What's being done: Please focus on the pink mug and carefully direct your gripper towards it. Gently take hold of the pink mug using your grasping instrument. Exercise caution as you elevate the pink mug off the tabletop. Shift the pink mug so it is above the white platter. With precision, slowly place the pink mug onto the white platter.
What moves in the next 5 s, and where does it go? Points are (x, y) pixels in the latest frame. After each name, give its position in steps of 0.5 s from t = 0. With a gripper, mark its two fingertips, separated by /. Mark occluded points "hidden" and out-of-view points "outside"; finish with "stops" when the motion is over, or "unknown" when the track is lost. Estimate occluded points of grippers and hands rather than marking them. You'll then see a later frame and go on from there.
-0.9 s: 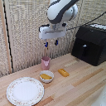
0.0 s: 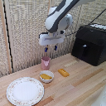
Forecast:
pink mug: (46, 63) (46, 63) (46, 63) (46, 63) (46, 63) (46, 63) (46, 60) (44, 51) (40, 47) (34, 51) (27, 55)
gripper: (55, 50)/(47, 51) (55, 54)/(47, 55) (55, 58)/(47, 59) (55, 61)/(48, 63) (55, 62)/(48, 63) (52, 62)/(50, 62) (51, 60)/(50, 60) (49, 51)/(49, 51) (45, 43)/(45, 43) (40, 41)/(39, 41) (33, 48)/(32, 48)

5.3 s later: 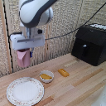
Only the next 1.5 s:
pink mug: (24, 57) (23, 71) (24, 80) (24, 85)
gripper: (30, 56)/(30, 56) (29, 68)/(29, 68) (29, 78)/(29, 78) (30, 83)/(29, 83)

